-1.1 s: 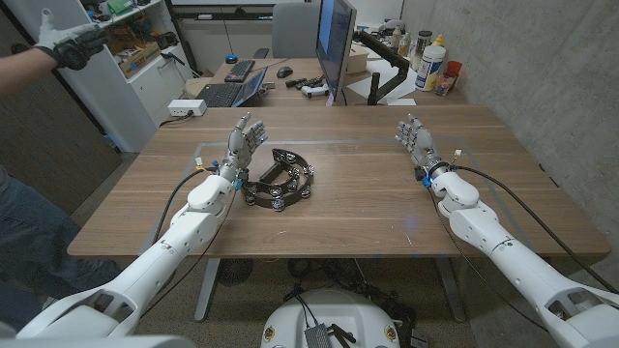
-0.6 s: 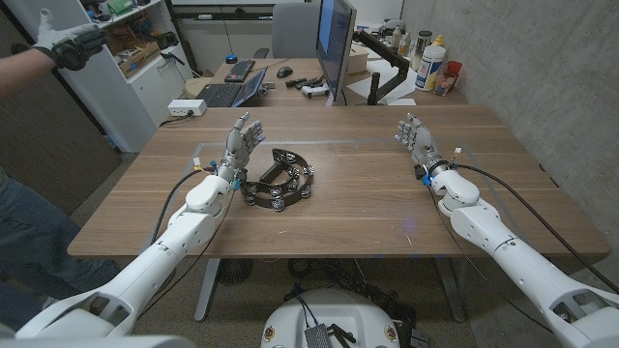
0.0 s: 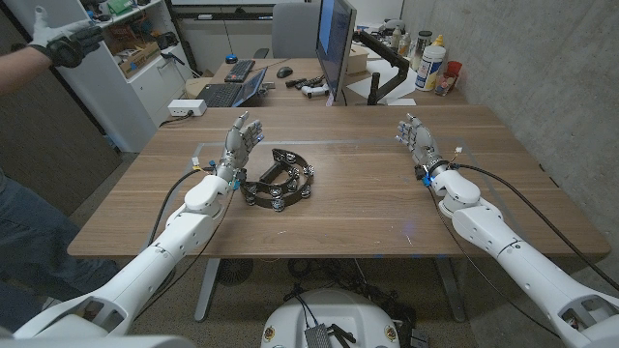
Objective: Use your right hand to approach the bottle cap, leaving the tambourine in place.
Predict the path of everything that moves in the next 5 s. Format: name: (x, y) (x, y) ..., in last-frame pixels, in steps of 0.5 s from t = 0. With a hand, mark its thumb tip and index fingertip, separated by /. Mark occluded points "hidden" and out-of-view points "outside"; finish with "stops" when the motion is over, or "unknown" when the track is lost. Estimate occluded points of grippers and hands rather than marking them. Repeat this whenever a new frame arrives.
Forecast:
right robot hand: (408, 114)/(399, 123) (407, 114)/(400, 122) (407, 113)/(401, 122) (408, 114)/(403, 122) (409, 115)/(406, 123) (411, 118)/(409, 126) (412, 120)/(411, 129) (412, 122)/(413, 131) (413, 124)/(416, 133) stops
gloved human hand: (40, 8)/(92, 21) (37, 5)/(89, 17) (34, 3)/(85, 12) (33, 2)/(82, 10) (33, 4)/(80, 8) stops

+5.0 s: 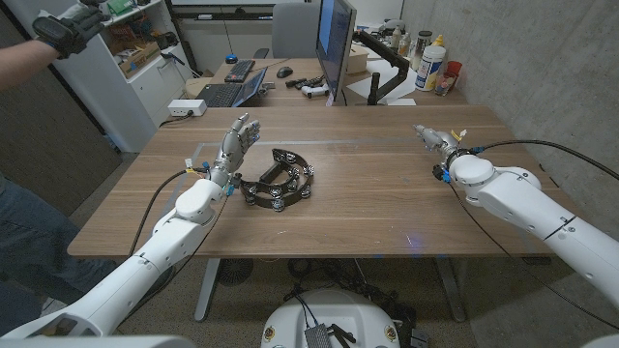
right robot hand: (414, 127)/(419, 136) (416, 128)/(425, 141) (418, 129)/(434, 147) (420, 130)/(439, 154) (423, 131)/(441, 163) (427, 132)/(441, 164) stops
gloved human hand: (41, 13)/(83, 5) (41, 16)/(87, 5) (41, 18)/(90, 5) (41, 18)/(94, 5) (41, 18)/(99, 4) (45, 17)/(104, 3) (50, 17)/(110, 4) (51, 17)/(112, 4) stops

